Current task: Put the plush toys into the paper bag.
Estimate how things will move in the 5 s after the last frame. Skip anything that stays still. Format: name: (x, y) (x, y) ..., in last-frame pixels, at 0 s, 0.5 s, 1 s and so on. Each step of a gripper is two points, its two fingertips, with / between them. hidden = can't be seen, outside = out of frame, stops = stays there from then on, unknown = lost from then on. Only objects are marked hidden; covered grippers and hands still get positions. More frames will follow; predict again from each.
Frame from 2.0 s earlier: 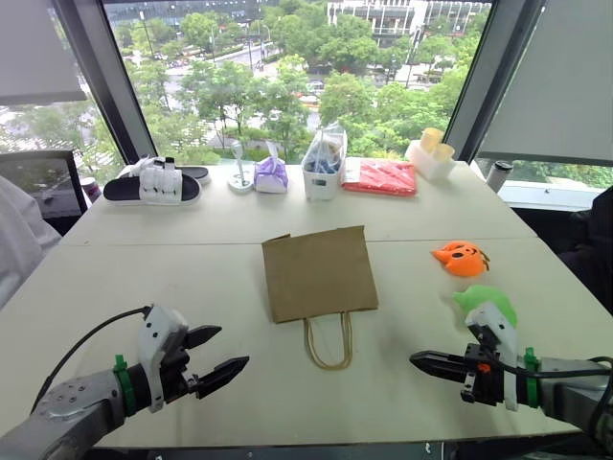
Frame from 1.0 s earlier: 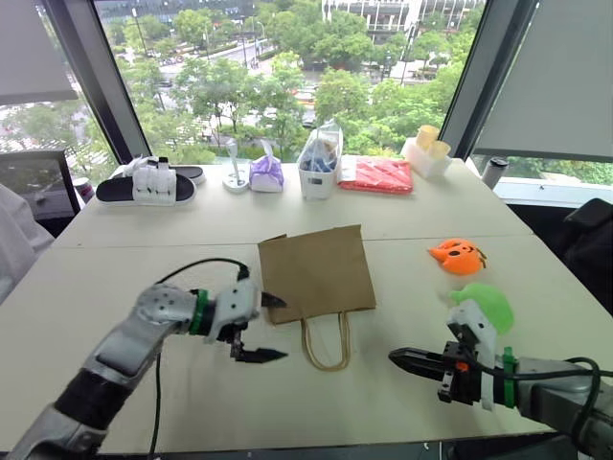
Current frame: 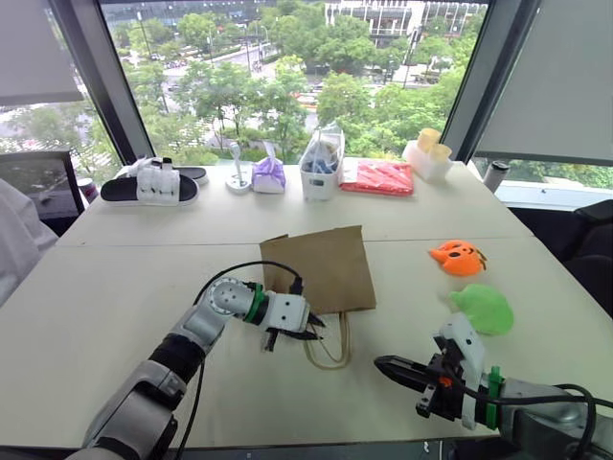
brown paper bag: (319, 275) (317, 271) (315, 266) (312, 261) (312, 260) (312, 262) (303, 262) (302, 264) (304, 264) (307, 268) (307, 268)
green plush toy: (486, 310) (480, 307) (473, 304) (468, 302) (468, 302) (468, 302) (468, 302) (468, 302) (468, 302) (468, 302) (436, 288)
orange plush toy: (461, 259) (455, 257) (447, 254) stops
left gripper: (326, 327)/(323, 337) (329, 309)/(328, 313) (334, 282)/(334, 286) (336, 258)/(336, 262) (339, 254)/(339, 257) (336, 244)/(337, 247) (327, 225)/(328, 228) (329, 218)/(329, 221) (331, 231)/(332, 234) (339, 237)/(340, 240) (341, 235)/(342, 238)
right gripper: (374, 359)/(374, 362) (355, 332)/(354, 336) (332, 299)/(330, 303) (320, 274)/(318, 278) (333, 270)/(331, 274) (314, 275)/(312, 279) (303, 278)/(301, 282) (306, 279)/(305, 284) (372, 265)/(370, 268) (462, 282)/(463, 292) (431, 277)/(431, 287)

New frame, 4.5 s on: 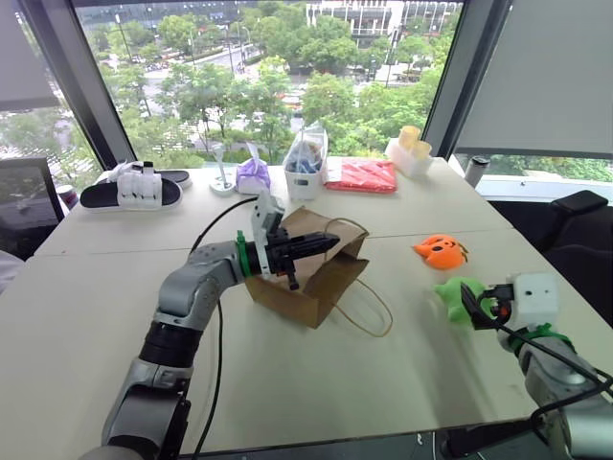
green plush toy: (468, 302) (436, 288) (403, 275) (371, 273) hidden (309, 279) (306, 276) (306, 276) (306, 276) (308, 278) hidden
orange plush toy: (443, 252) (443, 252) (443, 252) (443, 252) (443, 252) (443, 252) (443, 252) (422, 255) (401, 258) (374, 263) (330, 275)
left gripper: (339, 237)/(340, 240) (341, 235)/(342, 238) (343, 233)/(344, 236) (347, 231)/(347, 234) (350, 238)/(350, 241) (349, 235)/(349, 238) (345, 222)/(346, 225) (344, 222)/(345, 225) (343, 222)/(344, 225) (344, 222)/(345, 225) (350, 227)/(350, 230)
right gripper: (462, 282)/(463, 292) (431, 277)/(431, 287) (401, 273)/(399, 282) (363, 277)/(359, 286) (319, 275)/(316, 286) (343, 261)/(336, 279) (428, 244)/(420, 252) (416, 248)/(409, 256) (404, 252)/(398, 261) (383, 260)/(378, 268) (327, 269)/(323, 277)

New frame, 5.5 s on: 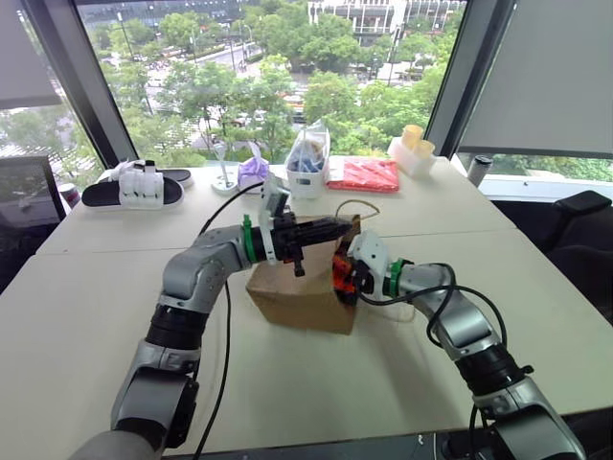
brown paper bag: (306, 276) (309, 273) (309, 274) (309, 274) (309, 274) (352, 267) (349, 287) (349, 290) (350, 291) (352, 292) (357, 292)
green plush toy: hidden hidden hidden hidden hidden (356, 268) (343, 284) (345, 288) (346, 289) (347, 289) (351, 289)
orange plush toy: (341, 273) (340, 271) (341, 274) (341, 275) (341, 275) (368, 241) (358, 264) (360, 266) (360, 267) (362, 268) (366, 268)
left gripper: (351, 223)/(352, 226) (339, 208)/(340, 211) (339, 216)/(340, 219) (340, 218)/(341, 221) (340, 218)/(341, 220) (342, 200)/(343, 203) (330, 213)/(331, 216) (319, 205)/(333, 220) (299, 203)/(317, 220) (278, 236)/(293, 254) (280, 271)/(291, 297)
right gripper: (333, 253)/(324, 278) (380, 221)/(352, 242) (419, 267)/(412, 273) (408, 286)/(407, 290) (398, 289)/(397, 292) (427, 199)/(425, 202) (393, 212)/(391, 215) (404, 230)/(402, 235) (420, 243)/(418, 248) (403, 299)/(401, 303) (340, 309)/(338, 311)

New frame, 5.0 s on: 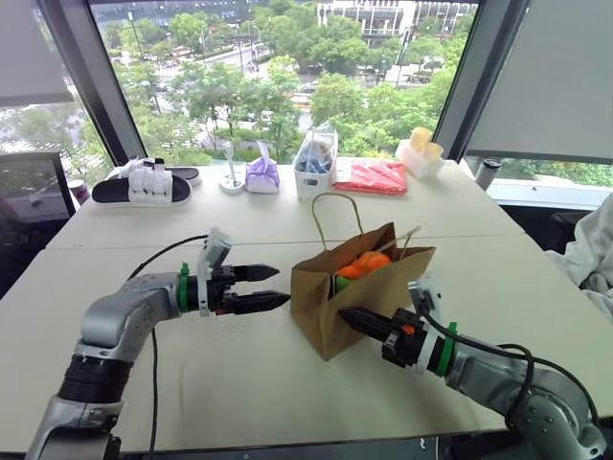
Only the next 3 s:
brown paper bag: (357, 292) (356, 294) (359, 293) (364, 285) (367, 277) (363, 281) (356, 278)
orange plush toy: (366, 268) (364, 268) (366, 268) (372, 262) (379, 259) (375, 265) (367, 264)
left gripper: (280, 271)/(291, 297) (312, 279)/(325, 315) (317, 284)/(329, 309) (323, 283)/(326, 286) (329, 246)/(331, 250) (311, 262)/(316, 274) (282, 244)/(290, 282)
right gripper: (340, 309)/(338, 311) (337, 297)/(335, 300) (333, 295)/(331, 298) (351, 298)/(349, 301) (379, 309)/(378, 311) (391, 311)/(390, 314) (390, 318)/(388, 321)

